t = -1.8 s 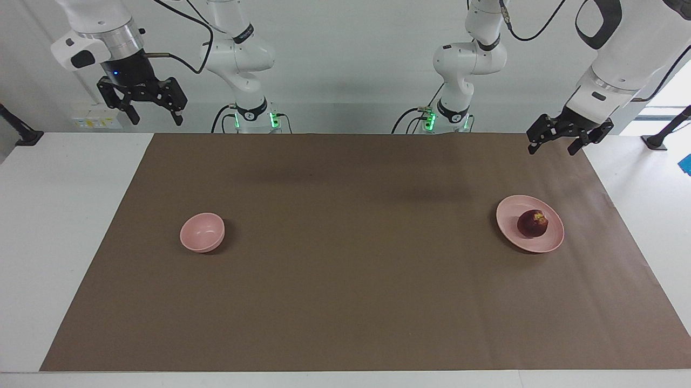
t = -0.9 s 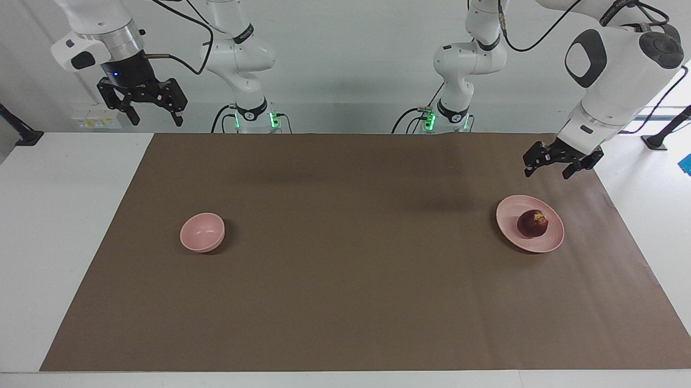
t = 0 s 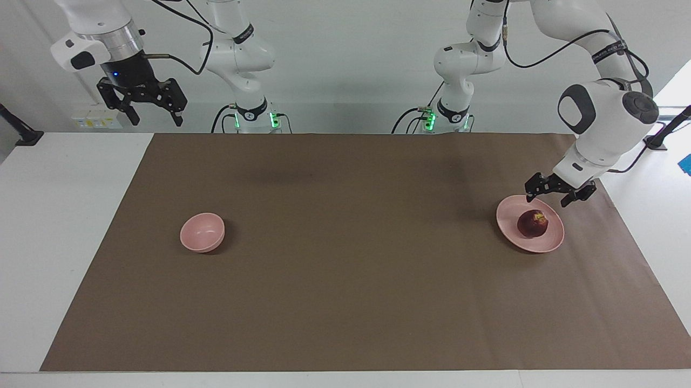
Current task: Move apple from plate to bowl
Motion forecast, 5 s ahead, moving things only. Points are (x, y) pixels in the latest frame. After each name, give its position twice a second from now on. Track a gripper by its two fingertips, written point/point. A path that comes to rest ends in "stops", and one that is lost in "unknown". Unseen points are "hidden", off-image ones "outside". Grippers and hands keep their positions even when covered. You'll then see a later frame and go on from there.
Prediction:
dark red apple: (532, 223) (532, 223) (532, 223) (533, 223) (536, 222) (527, 212) (509, 204) (485, 196) (464, 187) (453, 180) (408, 163)
robot's left gripper: (530, 200)/(562, 204) (521, 216)/(551, 221) (516, 222)/(545, 226) (518, 226)/(542, 229) (521, 225)/(544, 227) (518, 214)/(540, 216) (479, 202)/(498, 199) (457, 194)/(474, 190) (451, 195)/(467, 188) (429, 180)/(442, 171) (397, 169)/(403, 155)
robot's right gripper: (138, 122)/(178, 123) (138, 122)/(178, 123) (138, 122)/(178, 123) (138, 122)/(178, 123) (139, 121)/(179, 123) (169, 122)/(209, 118) (205, 136)/(239, 124) (236, 149)/(263, 128) (259, 158)/(279, 133) (263, 158)/(283, 133) (265, 158)/(285, 133)

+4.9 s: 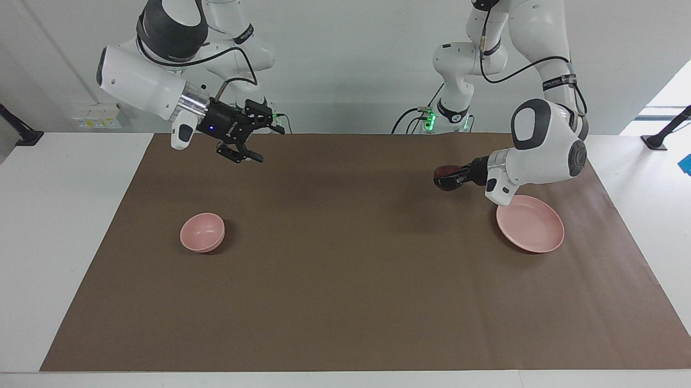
dark red apple: (448, 178) (363, 154) (324, 142) (307, 133) (293, 129) (286, 128) (285, 129) (284, 129) (282, 132) (263, 145) (232, 169)
robot's left gripper: (409, 173)/(416, 159) (349, 163)/(354, 147) (314, 149)/(318, 131) (294, 141)/(298, 124) (285, 136)/(288, 119) (276, 134)/(280, 117) (275, 134)/(279, 117) (275, 134)/(278, 117) (283, 143)/(287, 120) (330, 161)/(339, 141) (375, 180)/(389, 163)
robot's right gripper: (263, 159)/(283, 133) (289, 152)/(306, 125) (285, 148)/(296, 123) (285, 144)/(295, 121) (286, 140)/(295, 117) (287, 136)/(296, 113) (288, 133)/(296, 114) (289, 133)/(296, 114) (288, 135)/(296, 117) (261, 148)/(273, 133) (219, 172)/(240, 161)

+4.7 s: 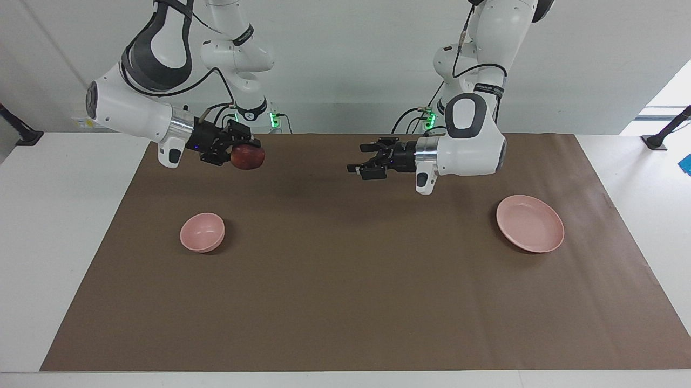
dark red apple: (247, 155) (221, 179) (206, 206) (199, 223) (199, 227) (202, 232) stops
robot's left gripper: (349, 168)/(360, 150) (389, 185)/(405, 170) (409, 189)/(430, 179) (447, 195)/(472, 190) (492, 194)/(523, 197) (518, 174)/(554, 179) (526, 155)/(565, 159) (527, 151)/(565, 155) (529, 147)/(568, 151) stops
robot's right gripper: (243, 159)/(259, 145) (210, 183)/(233, 172) (189, 213)/(215, 202) (182, 229)/(206, 216) (184, 236)/(207, 222) (186, 238)/(208, 225) (185, 240)/(207, 226) (186, 240)/(208, 227) (186, 240)/(208, 227) (183, 241)/(210, 225) (178, 235)/(207, 220)

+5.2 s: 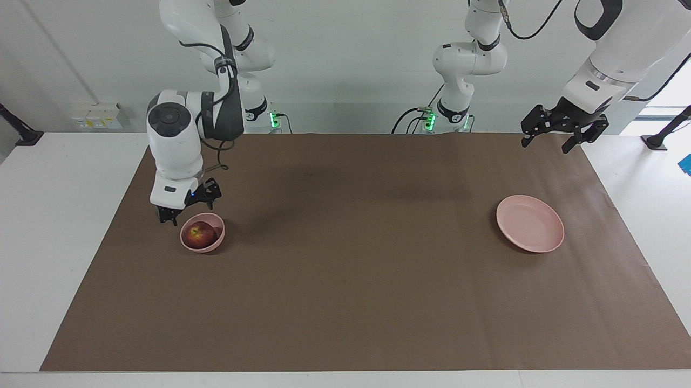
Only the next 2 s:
robot's right gripper: (175, 220)/(208, 206) (175, 181)/(213, 174) (161, 135)/(202, 132) (163, 111)/(202, 108) (148, 111)/(186, 110)

